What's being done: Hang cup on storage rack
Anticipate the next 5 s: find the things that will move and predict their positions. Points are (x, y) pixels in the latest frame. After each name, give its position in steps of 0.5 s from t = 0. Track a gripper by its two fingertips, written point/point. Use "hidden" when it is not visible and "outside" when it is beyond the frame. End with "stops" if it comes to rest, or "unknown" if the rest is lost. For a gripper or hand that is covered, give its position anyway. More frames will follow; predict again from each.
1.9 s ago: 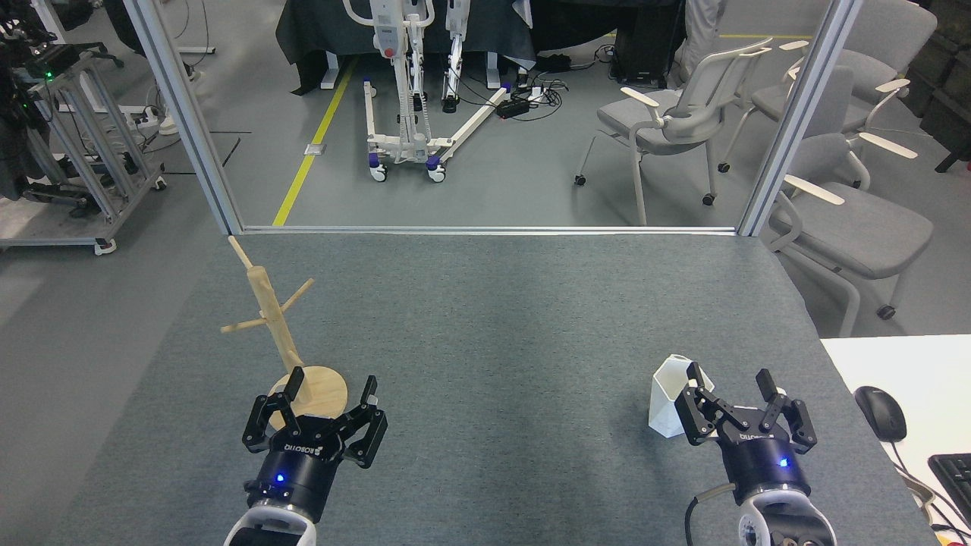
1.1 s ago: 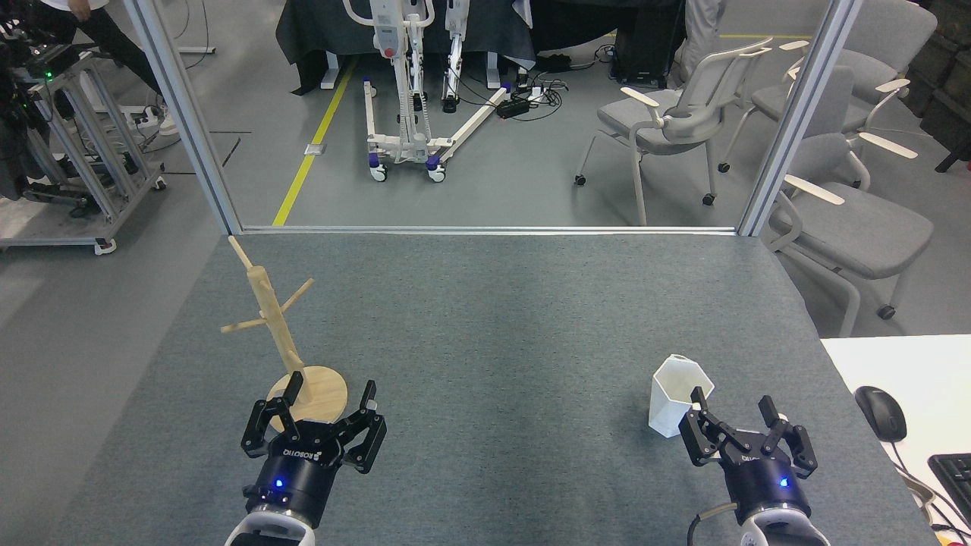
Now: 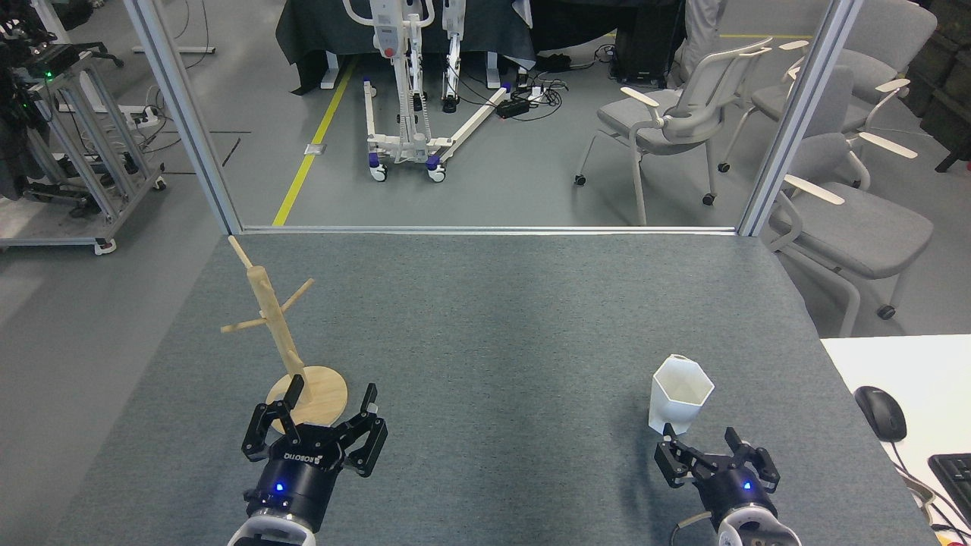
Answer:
white faceted cup: (678, 396) (680, 393) (681, 391) (677, 390) (671, 386) (658, 358) (568, 286) (474, 270) (452, 282) stops
robot's left gripper: (304, 377)/(370, 385) (304, 376)/(371, 384) (304, 376)/(371, 384) (304, 376)/(370, 384) (305, 376)/(372, 384) (310, 372)/(377, 382) (365, 412)/(426, 436) (443, 373)/(505, 389) (441, 328)/(504, 342) (443, 308)/(506, 322) (454, 288)/(481, 293)
robot's right gripper: (729, 434)/(672, 431) (718, 408)/(662, 407) (715, 398)/(660, 396) (701, 384)/(648, 384) (676, 367)/(661, 367) (661, 335)/(654, 336) (565, 260)/(563, 260) (475, 243)/(472, 244) (450, 265)/(446, 266) (455, 273)/(450, 274) (465, 269)/(439, 275)

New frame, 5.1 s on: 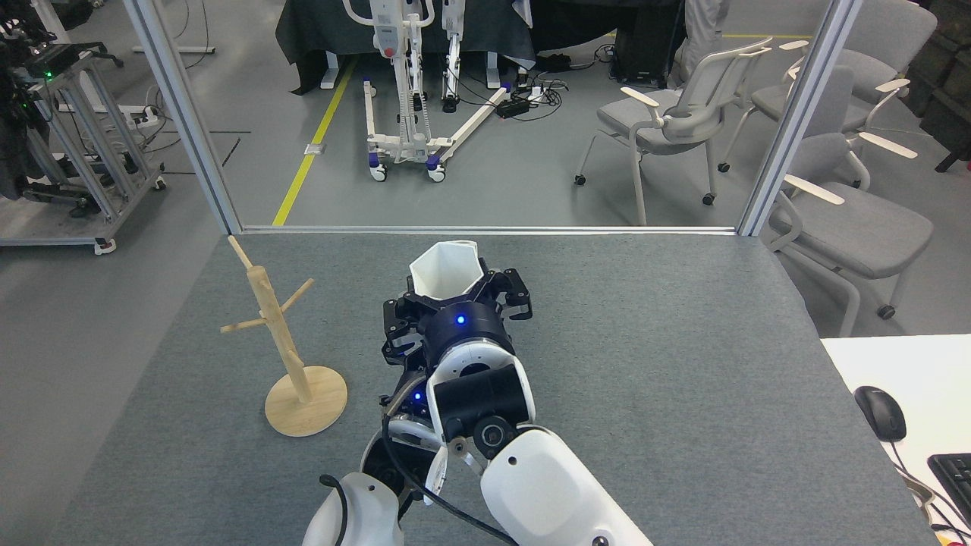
white faceted cup: (449, 287) (454, 292) (455, 292) (452, 293) (452, 317) (460, 335) (489, 317) (433, 383) (294, 431) (180, 438) (171, 401)
robot's left gripper: (462, 289)/(474, 291) (479, 299)/(479, 299) (477, 295)/(477, 295) (476, 295)/(476, 295) (477, 324)/(477, 324) (485, 352)/(485, 352) (517, 322)/(517, 322) (461, 385)/(461, 385) (315, 432)/(315, 432) (183, 441)/(183, 441) (194, 395)/(194, 395)
robot's right gripper: (471, 270)/(435, 278) (490, 280)/(429, 292) (494, 285)/(422, 301) (494, 287)/(420, 302) (501, 317)/(423, 331) (493, 321)/(414, 337) (535, 249)/(451, 258) (750, 298)/(682, 290) (760, 375)/(696, 367) (760, 428)/(696, 423) (767, 411)/(702, 407)

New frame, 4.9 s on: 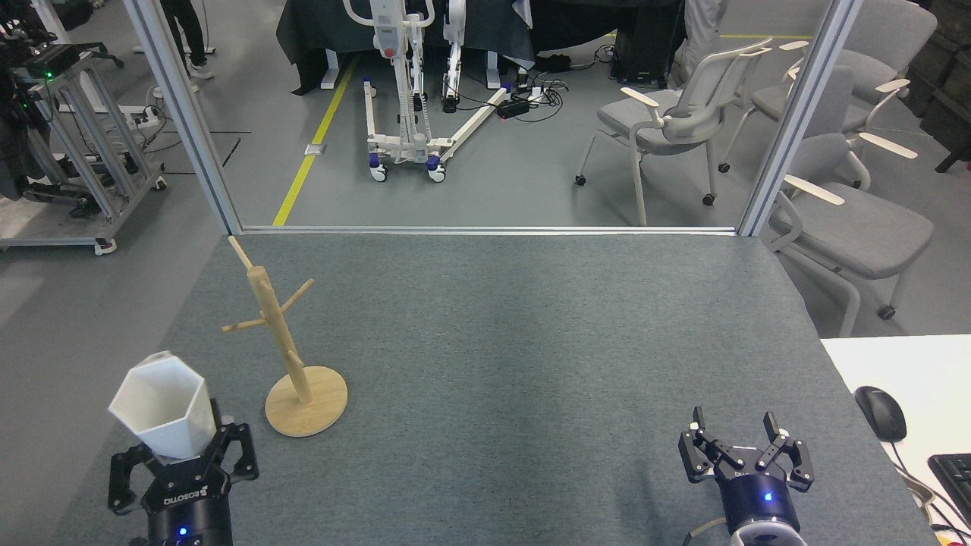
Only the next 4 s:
white faceted cup: (164, 405) (203, 381) (200, 363) (210, 355) (232, 355) (251, 362) (281, 376) (263, 375) (264, 375)
robot's left gripper: (175, 402)/(175, 402) (209, 385)/(209, 385) (203, 366)/(203, 366) (218, 360)/(218, 360) (231, 358)/(238, 358) (215, 362)/(287, 359) (277, 421)/(344, 422) (407, 426)/(469, 445) (407, 308)/(473, 327)
robot's right gripper: (767, 418)/(702, 414) (755, 386)/(689, 383) (744, 377)/(678, 377) (756, 389)/(691, 387) (759, 394)/(695, 393) (764, 401)/(700, 401) (765, 403)/(701, 403) (761, 403)/(697, 402) (773, 400)/(707, 397)

